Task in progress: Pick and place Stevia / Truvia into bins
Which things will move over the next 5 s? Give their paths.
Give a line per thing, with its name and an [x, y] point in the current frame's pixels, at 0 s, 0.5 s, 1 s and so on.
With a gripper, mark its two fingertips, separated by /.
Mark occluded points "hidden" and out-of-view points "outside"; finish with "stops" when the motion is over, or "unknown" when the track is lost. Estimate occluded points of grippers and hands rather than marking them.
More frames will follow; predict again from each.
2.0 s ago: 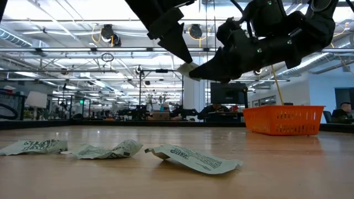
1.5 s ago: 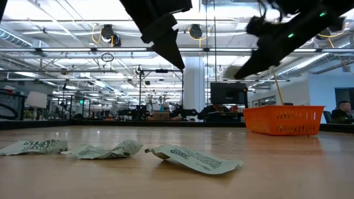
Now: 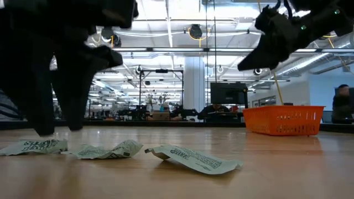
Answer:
pale green sweetener packet: [34, 147] [53, 144] [95, 115] [165, 66] [189, 53] [197, 55] [204, 58] [212, 70] [246, 90] [267, 101] hidden
robot's left gripper: [79, 124]/[53, 128] [75, 136]/[67, 137] [106, 111]/[106, 111] [172, 58]/[172, 58] [193, 47]/[193, 47] [196, 48]/[196, 48] [205, 42]/[206, 42] [202, 45]/[203, 45] [167, 40]/[168, 40] [146, 57]/[145, 56] [134, 85]/[125, 78]
robot's right gripper: [241, 66]/[242, 68] [238, 59]/[238, 61] [235, 53]/[235, 56] [207, 50]/[208, 55] [201, 54]/[202, 61] [201, 54]/[202, 61] [201, 54]/[202, 57] [205, 67]/[205, 67] [265, 87]/[265, 87] [272, 103]/[273, 103] [244, 77]/[246, 79]

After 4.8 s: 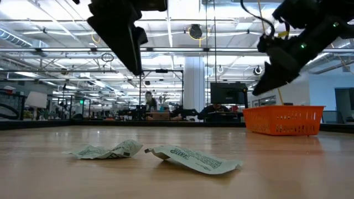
crumpled pale green sweetener packet: [105, 150] [105, 150] [110, 150] [139, 129] [172, 90] [189, 74] [190, 72] [185, 79] [201, 73] [201, 73] [207, 86]
robot's left gripper: [139, 73]/[135, 70] [95, 137]/[79, 136] [97, 150]/[85, 150] [120, 139]/[120, 139] [161, 86]/[161, 86] [179, 73]/[179, 73] [181, 73]/[181, 73] [176, 76]/[176, 76] [191, 71]/[191, 71] [192, 73]/[192, 73] [183, 80]/[186, 83]
robot's right gripper: [256, 91]/[258, 92] [244, 77]/[246, 79] [244, 77]/[246, 79] [244, 77]/[246, 79] [220, 63]/[222, 69] [207, 74]/[210, 80] [203, 69]/[205, 76] [203, 69]/[205, 76] [203, 69]/[205, 76] [204, 72]/[205, 73] [210, 85]/[210, 85]

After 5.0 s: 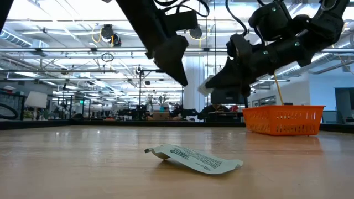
crumpled pale green sweetener packet: [207, 86] [243, 96] [272, 104] hidden hidden hidden hidden hidden hidden hidden hidden
pale green sweetener packet: [194, 159] [194, 159] [194, 159] [194, 159] [197, 158] [202, 148] [206, 113] [209, 88] [211, 74] [215, 76] [218, 78]
robot's left gripper: [183, 80]/[186, 83] [178, 89]/[177, 86] [188, 111]/[186, 107] [175, 129]/[159, 126] [176, 135]/[162, 133] [183, 149]/[182, 149] [191, 106]/[191, 106] [201, 74]/[201, 74] [197, 77]/[197, 77] [194, 79]/[194, 79] [211, 73]/[211, 73]
robot's right gripper: [210, 85]/[210, 85] [261, 88]/[261, 88] [268, 100]/[269, 100] [265, 100]/[268, 101] [253, 91]/[256, 92] [248, 86]/[251, 87] [234, 69]/[236, 76] [223, 75]/[225, 82] [218, 76]/[221, 84] [219, 77]/[221, 84] [218, 75]/[219, 81]

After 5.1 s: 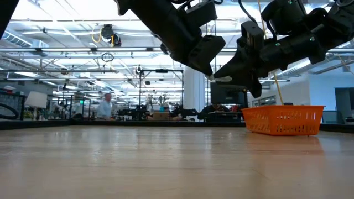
pale green sweetener packet: [218, 78] [218, 87] [246, 90] [273, 99] hidden hidden hidden hidden hidden hidden hidden
robot's left gripper: [210, 72]/[210, 72] [210, 74]/[211, 74] [202, 80]/[204, 81] [178, 53]/[179, 53] [154, 53]/[155, 54] [99, 23]/[100, 23] [91, 46]/[91, 45] [78, 44]/[78, 42] [86, 46]/[85, 44] [88, 57]/[87, 55] [89, 57]/[87, 55]
robot's right gripper: [218, 75]/[219, 80] [220, 81]/[220, 82] [245, 84]/[245, 84] [272, 88]/[273, 88] [264, 80]/[265, 81] [271, 29]/[269, 33] [277, 34]/[275, 37] [297, 20]/[293, 23] [294, 34]/[290, 38] [300, 42]/[295, 45] [300, 44]/[295, 47]

